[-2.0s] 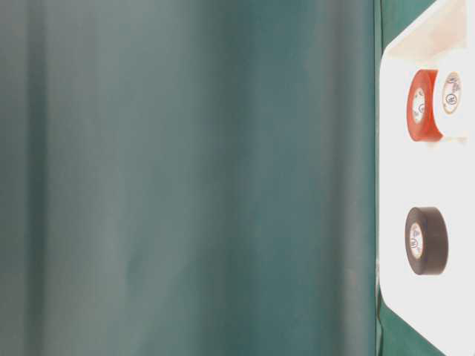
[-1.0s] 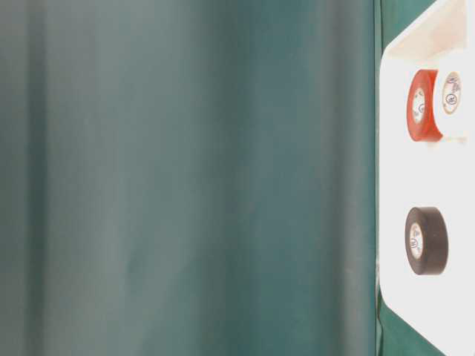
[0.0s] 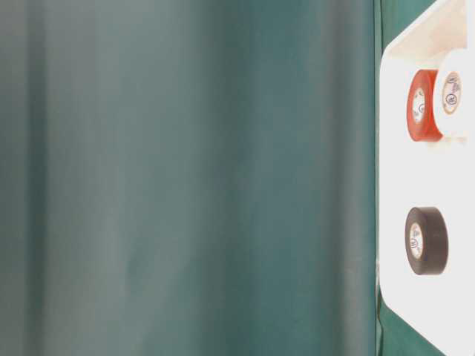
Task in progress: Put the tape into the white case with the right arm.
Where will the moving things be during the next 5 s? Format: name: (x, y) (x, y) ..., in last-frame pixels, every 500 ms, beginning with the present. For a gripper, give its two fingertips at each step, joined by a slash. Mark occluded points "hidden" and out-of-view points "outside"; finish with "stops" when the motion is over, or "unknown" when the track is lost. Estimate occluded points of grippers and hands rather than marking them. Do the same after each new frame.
yellow tape roll: hidden hidden (474, 135) (438, 147) (401, 158) (387, 168) (408, 174) (427, 180) stops
black tape roll: (427, 241) (427, 241) (427, 241) (427, 241) (427, 241) (427, 243) (427, 247) (427, 251) stops
robot's right gripper: outside outside outside (407, 156)/(403, 154) (365, 167)/(362, 164) (369, 170)/(366, 168) (380, 174)/(358, 158) (383, 92)/(359, 82) outside outside outside

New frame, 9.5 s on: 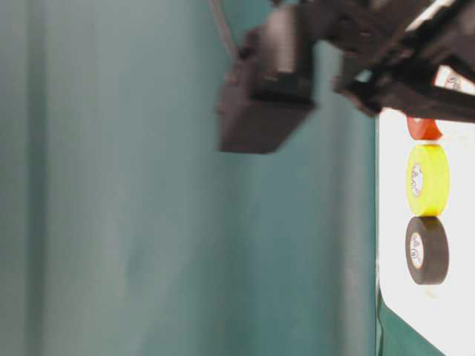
teal tape roll: hidden hidden (468, 256) (438, 263) (392, 261) (394, 259) (421, 257) (448, 256) (454, 255) stops
robot's right gripper: outside outside outside outside (403, 267)/(397, 264) (411, 265)/(405, 263) (449, 262)/(407, 249) (416, 106)/(379, 111) outside outside outside

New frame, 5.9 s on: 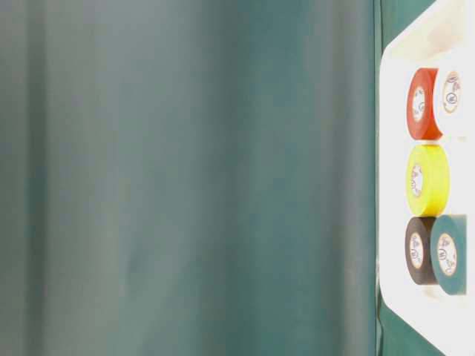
robot's right gripper: outside outside outside outside outside outside outside outside outside outside (441, 179)/(433, 179)

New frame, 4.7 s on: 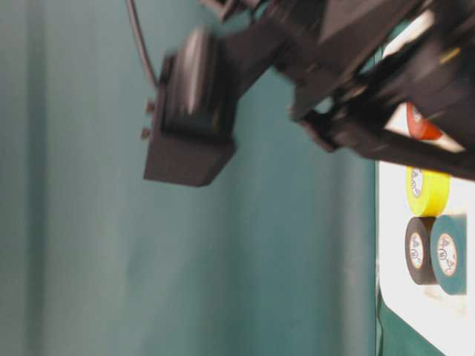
blue tape roll: hidden (435, 177) (411, 173) (407, 171) (434, 175) (448, 177) stops
robot's right gripper: outside (417, 179)/(410, 179) (391, 173)/(387, 171) (392, 173)/(388, 171) (403, 177)/(379, 167) (412, 116)/(386, 112) (405, 16)/(381, 23) outside outside outside outside

